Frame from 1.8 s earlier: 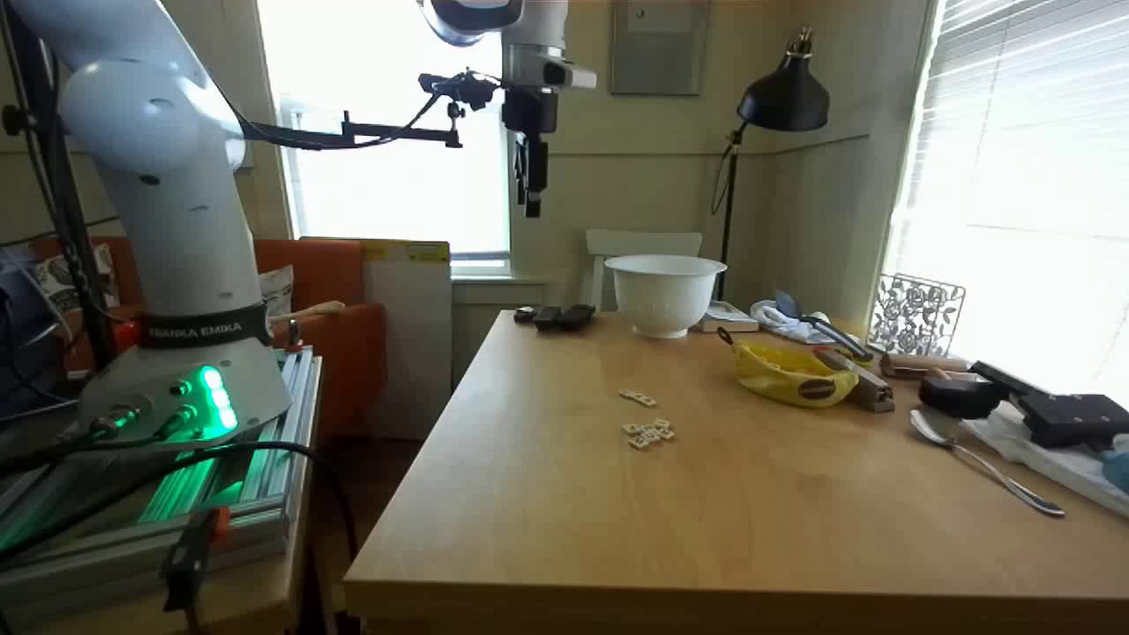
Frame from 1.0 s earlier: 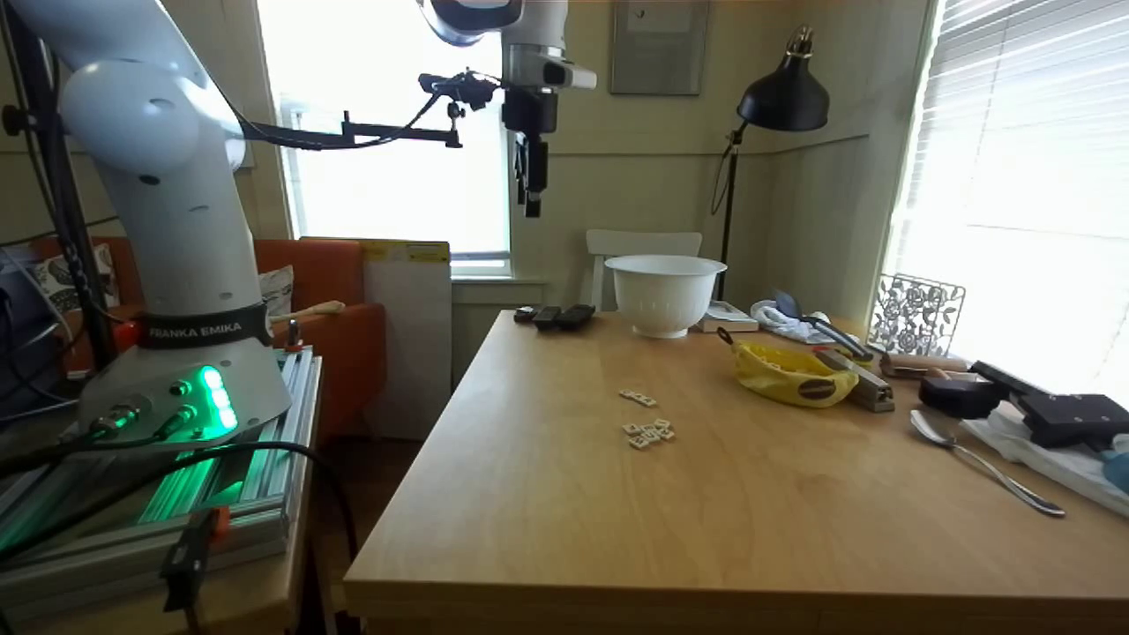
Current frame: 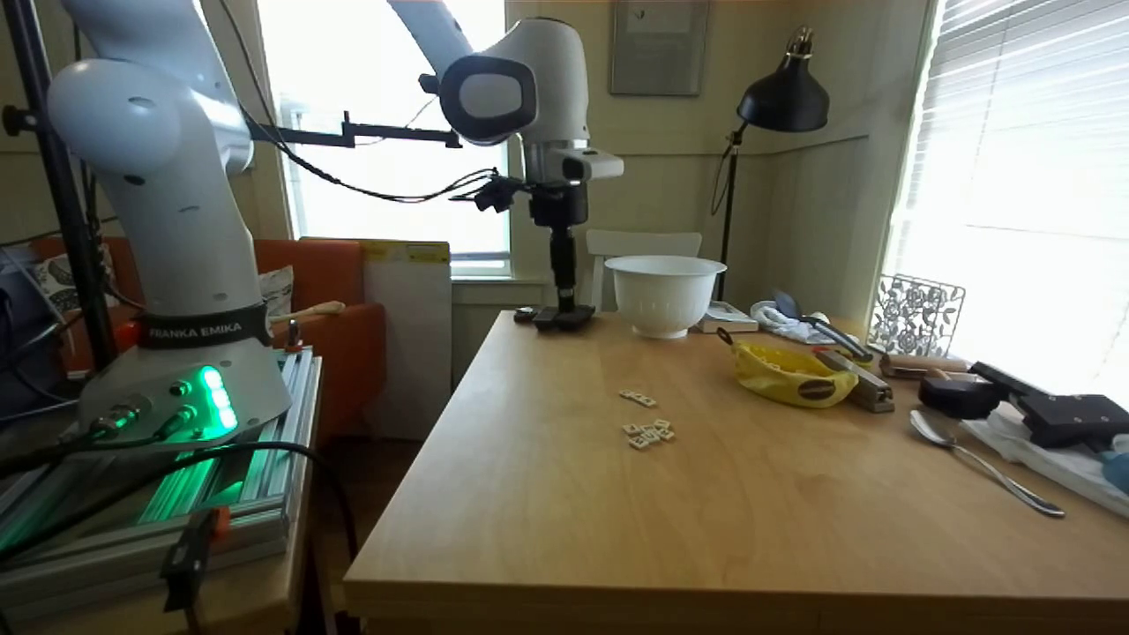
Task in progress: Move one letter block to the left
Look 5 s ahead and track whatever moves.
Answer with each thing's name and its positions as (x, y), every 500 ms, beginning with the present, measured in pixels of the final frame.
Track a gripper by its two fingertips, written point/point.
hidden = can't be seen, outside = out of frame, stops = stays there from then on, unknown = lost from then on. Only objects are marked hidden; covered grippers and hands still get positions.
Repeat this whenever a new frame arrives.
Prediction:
gripper: (569, 311)/(568, 293) (599, 352)/(596, 331) (630, 385)/(621, 363) (635, 414)/(628, 397) (642, 415)/(641, 412) (648, 420)/(648, 419) (650, 426)/(649, 426) (647, 420)/(647, 420) (646, 413)/(646, 413) (654, 411)/(653, 411) (659, 408)/(659, 408)

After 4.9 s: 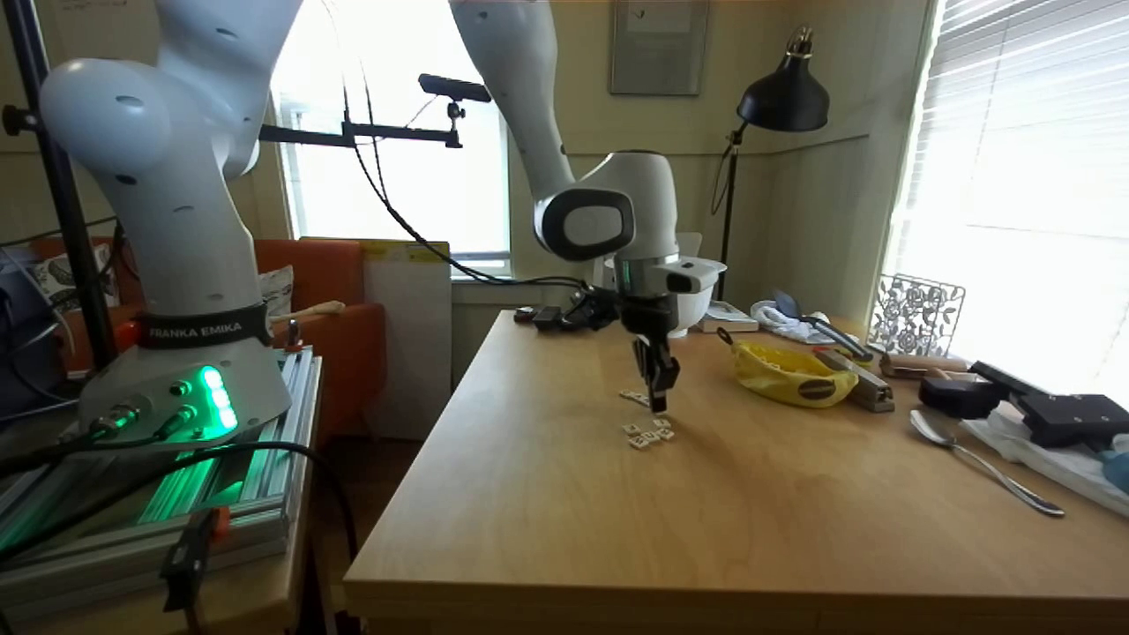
gripper: (659, 409)/(659, 408) (658, 405)/(658, 405) (658, 405)/(657, 405) (657, 405)/(657, 404) (657, 404)/(657, 404) (656, 403)/(656, 402) (653, 400)/(653, 399) (650, 398)/(649, 398) (652, 388)/(652, 387) (646, 374)/(638, 370) (648, 360)/(622, 347)

